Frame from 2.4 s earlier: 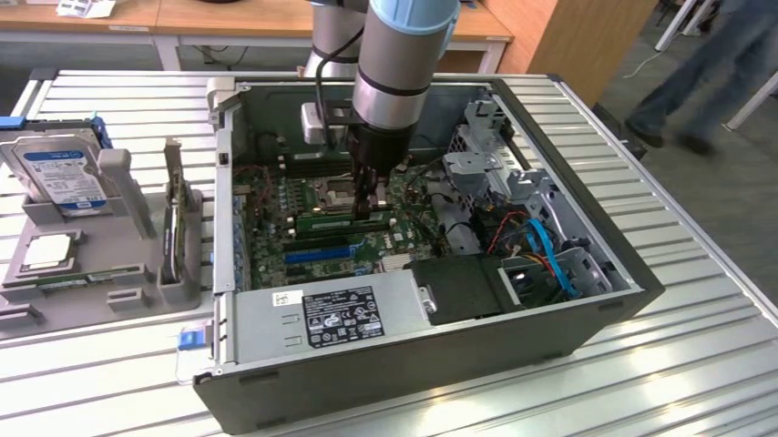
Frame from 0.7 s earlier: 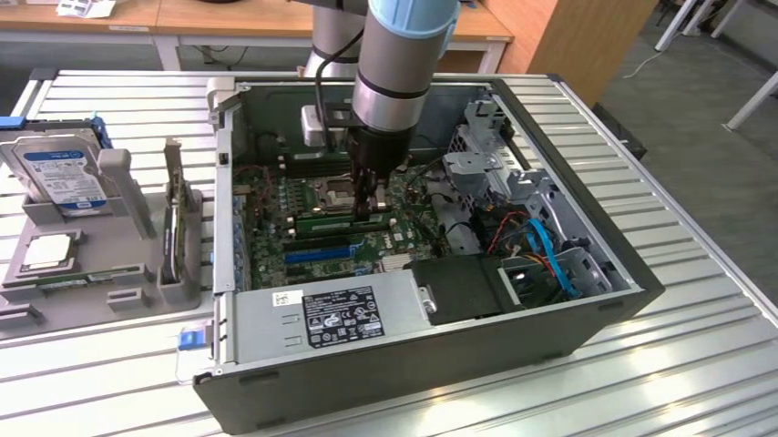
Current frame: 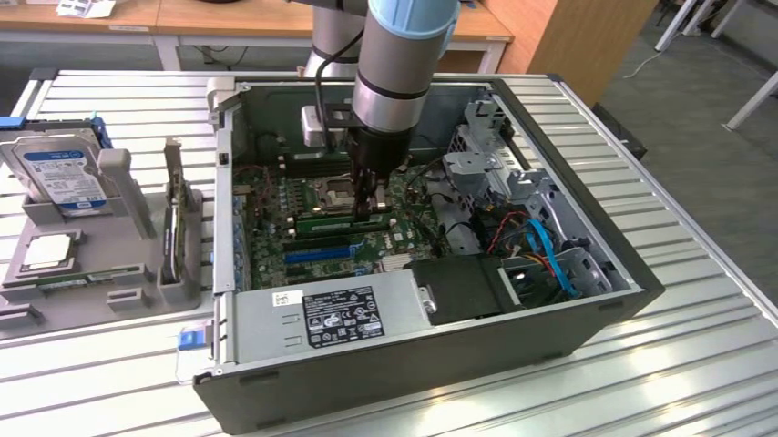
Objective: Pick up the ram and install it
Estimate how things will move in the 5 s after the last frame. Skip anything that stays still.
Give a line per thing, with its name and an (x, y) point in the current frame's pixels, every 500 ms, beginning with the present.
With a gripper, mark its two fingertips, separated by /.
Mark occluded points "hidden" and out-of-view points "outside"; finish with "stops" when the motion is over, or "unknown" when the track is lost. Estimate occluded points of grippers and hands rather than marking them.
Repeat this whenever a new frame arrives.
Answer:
gripper: (358, 222)/(358, 222) (358, 222)/(358, 222) (357, 220)/(358, 224) (357, 218)/(359, 226) (357, 218)/(359, 226) (357, 214)/(359, 221) (358, 208)/(360, 216) (359, 201)/(361, 209) (360, 195)/(362, 203) (361, 190)/(363, 198) (362, 185)/(364, 193)

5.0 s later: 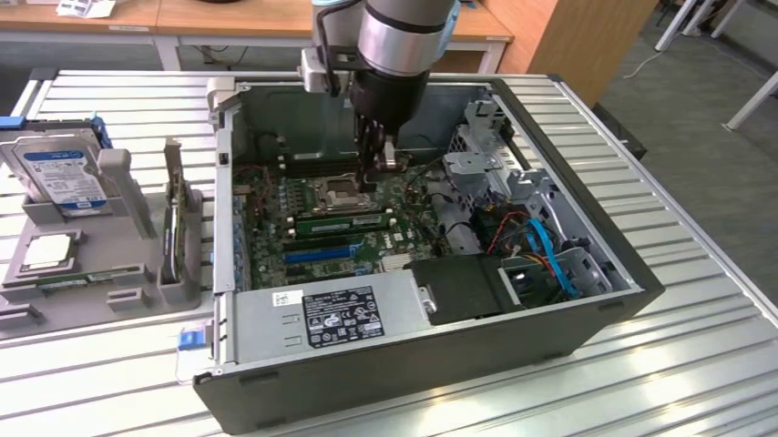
gripper: (362, 185)/(364, 193) (363, 180)/(365, 188) (363, 175)/(366, 183) (364, 175)/(366, 183) (364, 175)/(366, 183) (364, 175)/(366, 183) (364, 175)/(366, 183) (365, 178)/(365, 179) (365, 178)/(365, 179) (370, 178)/(370, 178) (378, 178)/(378, 178)

